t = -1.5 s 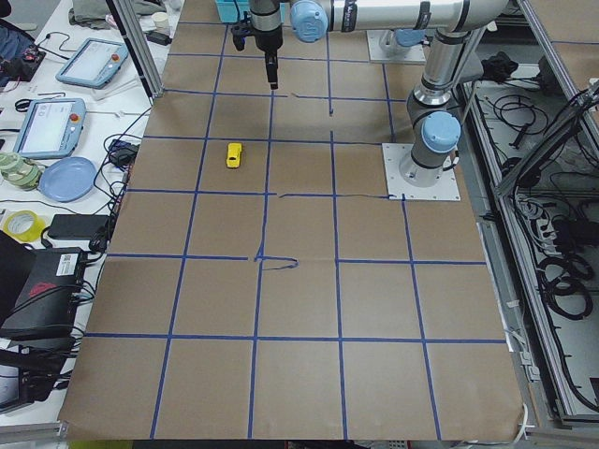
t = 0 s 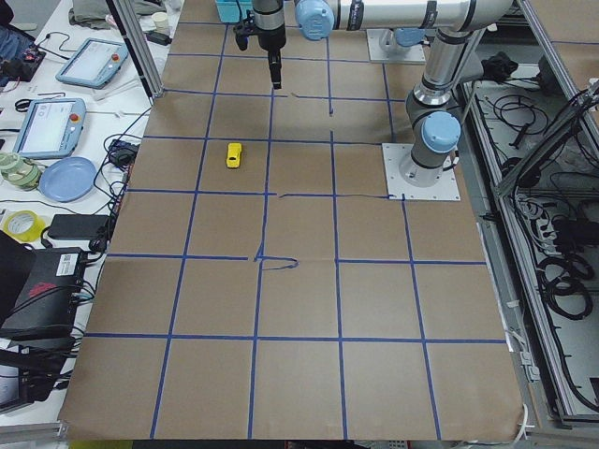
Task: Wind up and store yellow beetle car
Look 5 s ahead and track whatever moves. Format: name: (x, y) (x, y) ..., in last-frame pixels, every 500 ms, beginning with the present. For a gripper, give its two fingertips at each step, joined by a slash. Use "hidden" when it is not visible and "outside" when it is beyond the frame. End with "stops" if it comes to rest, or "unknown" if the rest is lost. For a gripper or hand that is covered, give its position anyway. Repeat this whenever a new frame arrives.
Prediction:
robot's left gripper: (278, 89)/(277, 69) (278, 89)/(277, 70) (278, 90)/(277, 70) (278, 90)/(277, 70) (276, 97)/(273, 77) (266, 115)/(260, 95) (259, 129)/(241, 113) (258, 138)/(234, 130) (252, 148)/(228, 143) (248, 154)/(224, 150) (248, 156)/(225, 152)

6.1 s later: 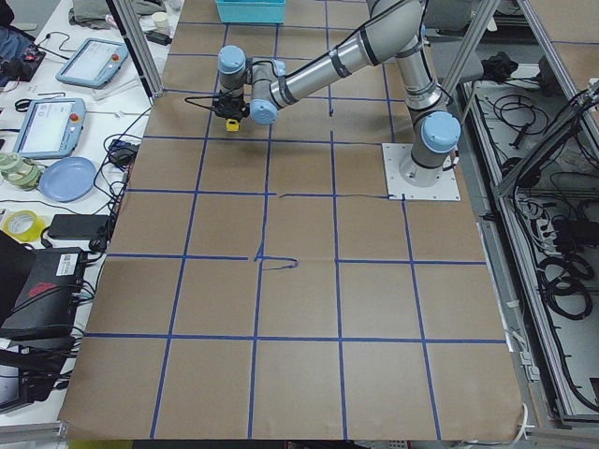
yellow toy beetle car: (233, 121) (234, 121) (236, 122) (233, 131) (230, 142) (227, 153) (225, 169) hidden hidden hidden hidden
robot's left gripper: (239, 120)/(229, 118) (246, 114)/(236, 112) (245, 121)/(235, 119) (238, 128)/(227, 125) (236, 137)/(225, 135) (233, 152)/(222, 149) (231, 168)/(220, 166) (230, 182)/(217, 180) (232, 171)/(207, 166) (229, 160)/(207, 147) (230, 148)/(216, 128)

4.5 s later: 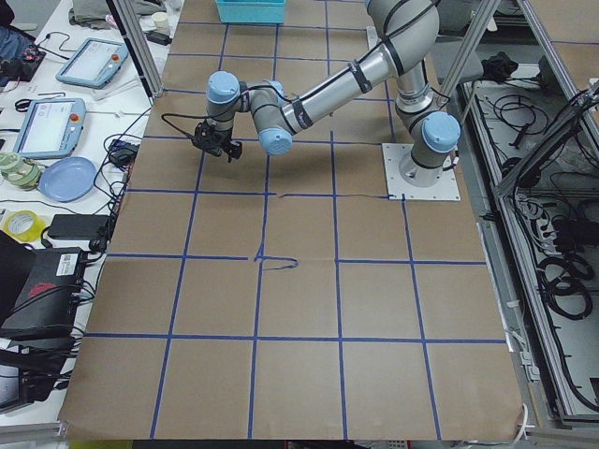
robot's left gripper: (230, 160)/(206, 149) (229, 150)/(215, 131) (235, 121)/(227, 100) (248, 92)/(247, 71) (266, 94)/(267, 73) (275, 92)/(277, 72) stops
robot's right gripper: outside outside outside outside outside (249, 5)/(229, 0) (249, 18)/(231, 16) (247, 23)/(229, 22) (246, 28)/(228, 27) (243, 29)/(234, 28) (239, 15)/(230, 14)

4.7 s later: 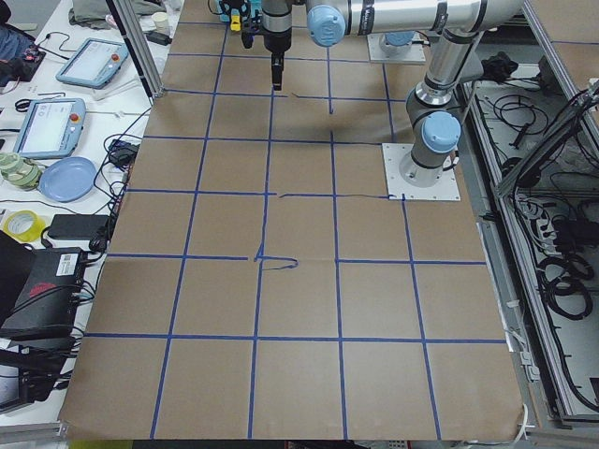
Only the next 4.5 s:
robot's right gripper: (242, 24)/(233, 23) (240, 8)/(231, 6) outside outside outside outside outside outside outside outside

